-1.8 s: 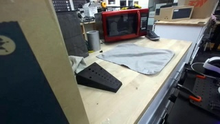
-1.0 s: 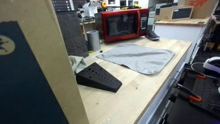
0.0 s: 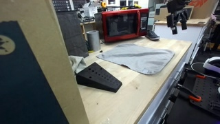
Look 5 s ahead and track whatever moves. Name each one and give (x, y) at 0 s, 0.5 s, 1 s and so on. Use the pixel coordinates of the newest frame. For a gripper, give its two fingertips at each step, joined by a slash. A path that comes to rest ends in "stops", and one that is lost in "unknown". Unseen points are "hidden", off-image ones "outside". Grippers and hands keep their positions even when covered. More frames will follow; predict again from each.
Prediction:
grey cloth: (137, 58) (137, 58) (137, 58) (137, 58) (137, 58) (137, 58) (137, 57) (137, 56) (137, 55) (139, 52) (141, 49)
gripper: (184, 29)/(175, 33) (176, 43)/(167, 50) (168, 53)/(161, 62) (164, 57)/(157, 66) (162, 60)/(157, 71) (158, 64)/(154, 76) (157, 68)/(155, 77) (157, 71)/(157, 72) (165, 59)/(165, 60) (170, 40)/(170, 41) (162, 28)/(163, 29)

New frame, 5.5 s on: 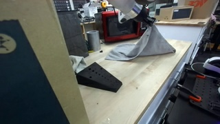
grey cloth: (143, 46) (141, 45) (137, 45) (134, 46) (131, 47) (126, 47) (125, 50) (123, 52) stops
gripper: (151, 25)/(152, 26) (144, 23)/(145, 23) (139, 21)/(140, 21) (133, 24)/(134, 24) (125, 26)/(126, 25) (115, 25)/(115, 25) (109, 27)/(115, 29) (118, 24)/(129, 28) (137, 21)/(144, 24) (144, 29)/(148, 31) (144, 29)/(146, 31)

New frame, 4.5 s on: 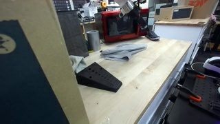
grey cloth: (123, 52) (123, 52) (123, 52) (123, 52) (123, 52) (123, 52) (125, 51) (128, 50) (135, 49) (140, 49) (141, 49)
gripper: (144, 28)/(148, 30) (145, 29)/(146, 31) (131, 34)/(131, 38) (129, 37)/(125, 41) (130, 40)/(124, 43) (131, 42)/(125, 45) (133, 45)/(128, 48) (136, 46)/(132, 47) (144, 46)/(144, 46) (151, 44)/(149, 47) (147, 34)/(142, 39)

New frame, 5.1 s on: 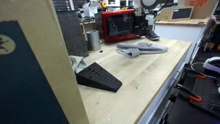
grey cloth: (141, 49) (141, 49) (141, 49) (141, 49) (141, 49) (141, 49) (141, 49) (140, 51) (139, 51) (139, 53) (139, 55)
gripper: (145, 33)/(139, 38) (134, 40)/(128, 44) (132, 44)/(125, 47) (131, 46)/(123, 49) (135, 49)/(127, 52) (136, 52)/(131, 54) (134, 53)/(133, 53) (136, 54)/(136, 54) (137, 50)/(137, 50) (139, 53)/(139, 54) (138, 48)/(134, 49)

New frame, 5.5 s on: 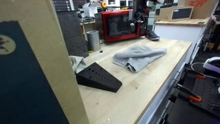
gripper: (142, 33)/(134, 31) (142, 38)/(134, 38) (141, 47)/(133, 48) (142, 47)/(134, 49) (143, 50)/(136, 52) (140, 51)/(138, 52) (141, 49)/(137, 50) (139, 49)/(138, 49) (138, 45)/(137, 45) (138, 41)/(136, 42) (142, 37)/(135, 40)

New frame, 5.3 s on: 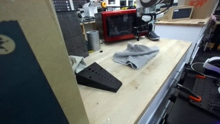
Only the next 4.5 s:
gripper: (147, 37)/(138, 40) (150, 43)/(140, 45) (146, 46)/(140, 48) (142, 48)/(142, 48) (140, 45)/(140, 45) (139, 39)/(139, 39) (138, 37)/(138, 37) (138, 35)/(134, 36) (134, 35)/(126, 36) (132, 45)/(125, 47)

